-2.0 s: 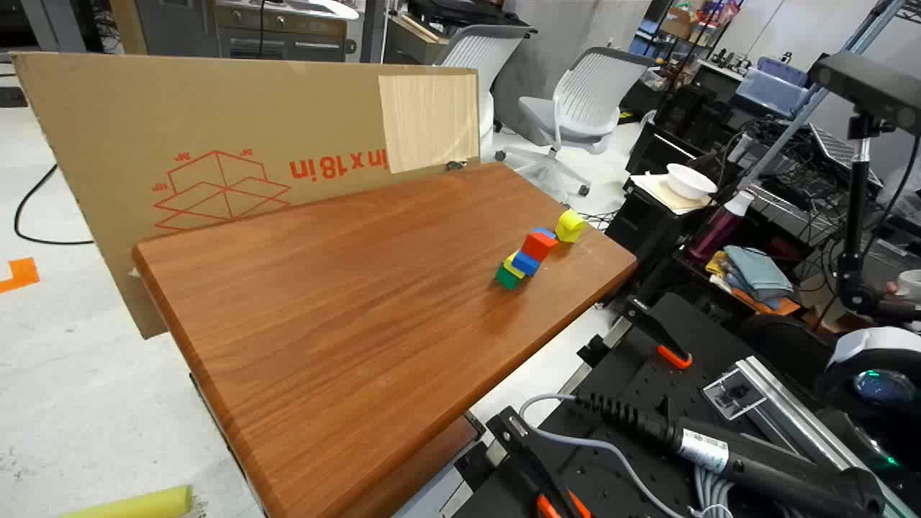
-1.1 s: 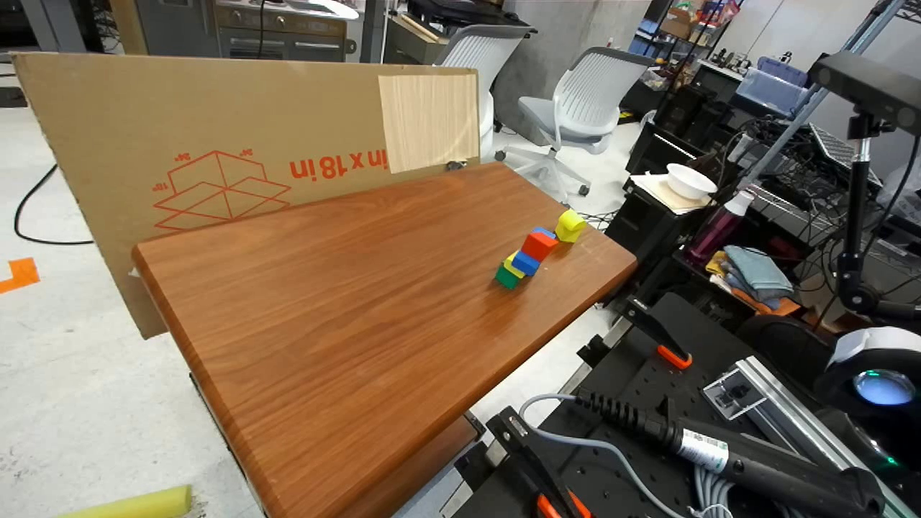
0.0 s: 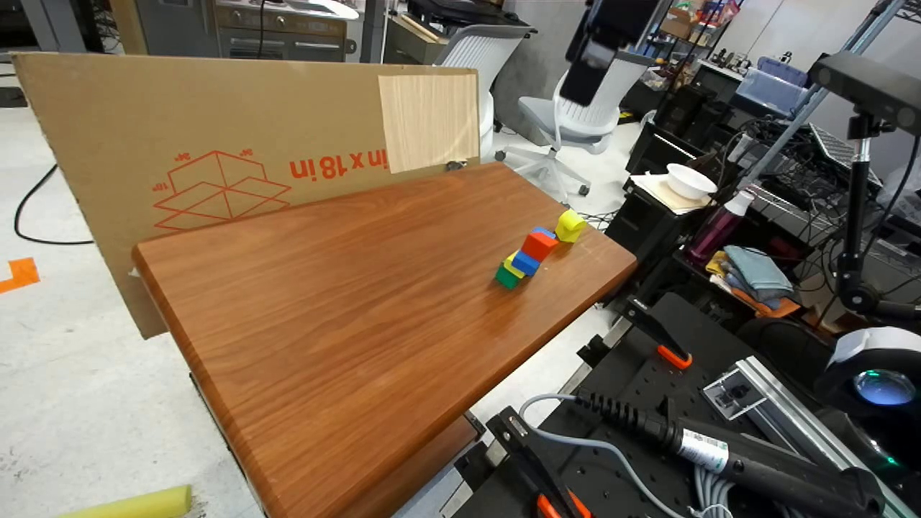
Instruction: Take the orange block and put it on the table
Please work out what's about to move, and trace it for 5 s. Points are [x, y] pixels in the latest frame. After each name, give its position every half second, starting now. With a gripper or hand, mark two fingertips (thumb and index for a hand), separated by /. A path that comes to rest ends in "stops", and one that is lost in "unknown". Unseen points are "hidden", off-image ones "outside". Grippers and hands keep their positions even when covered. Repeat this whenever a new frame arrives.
gripper: [577, 63]/[575, 98] [532, 169]/[561, 211] [512, 200]/[558, 234] [509, 200]/[559, 230] [509, 213]/[560, 240] [506, 218]/[557, 245] [499, 231]/[550, 260] [504, 226]/[552, 262] [498, 222]/[541, 265] [502, 228]/[546, 272] [518, 222]/[570, 260]

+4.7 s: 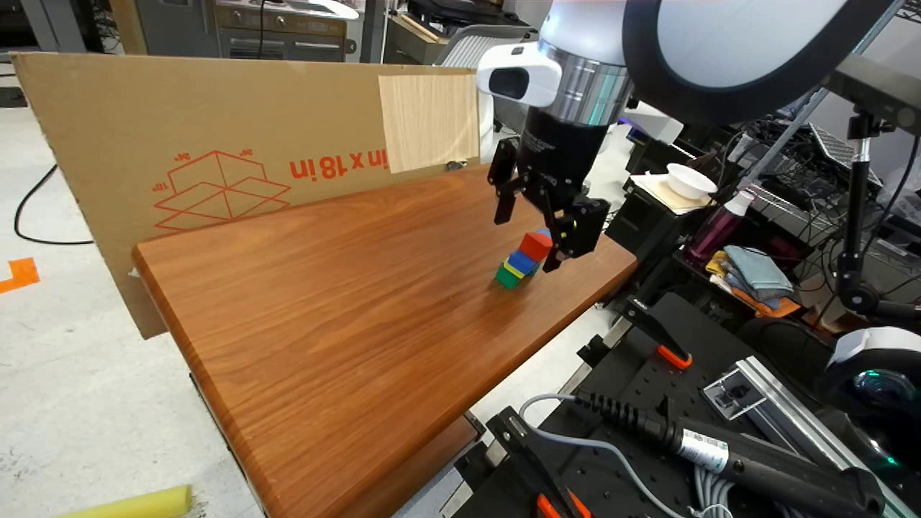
orange wedge block: [535, 246] [540, 248] [545, 250] [548, 252] [547, 252] [527, 246] [495, 237] [420, 250] [368, 250] [356, 257] [353, 255]
blue rectangular block: [530, 252] [534, 254] [538, 256] [542, 258] stops
flat yellow block: [520, 263] [523, 265] [527, 266] [531, 268] [536, 269] stops
human hand: outside outside outside outside outside outside [895, 239]/[869, 263] [863, 229]/[851, 258] [843, 251]/[824, 274] [843, 260]/[820, 283] outside
gripper: [503, 223]/[548, 266] [527, 228]/[581, 264] [532, 236]/[592, 267] [539, 246]/[570, 263] [542, 246]/[564, 258] [525, 241]/[545, 255] [491, 233]/[505, 249] [417, 250]/[418, 266] [365, 243]/[358, 258] [361, 250]/[343, 278] [366, 221]/[338, 260]

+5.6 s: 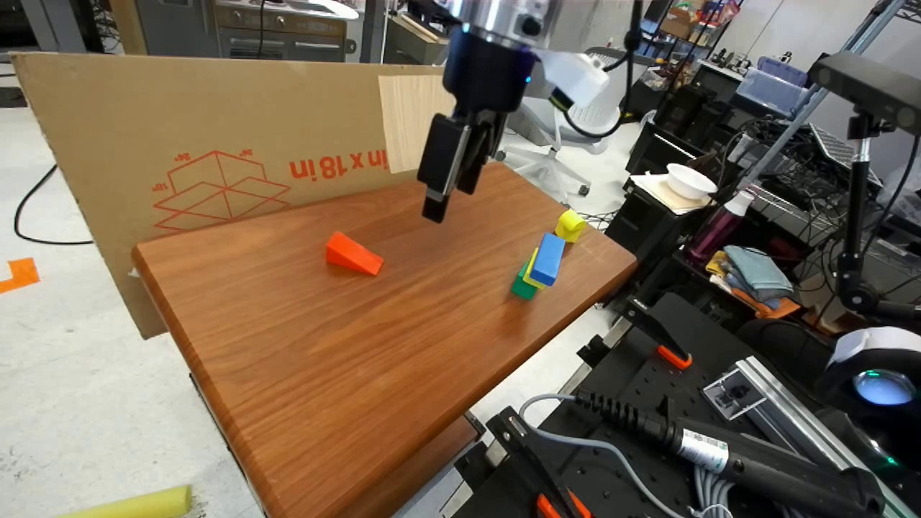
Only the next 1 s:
gripper: [463, 192]/[434, 219] [553, 191]/[525, 206] [614, 171]/[588, 185]

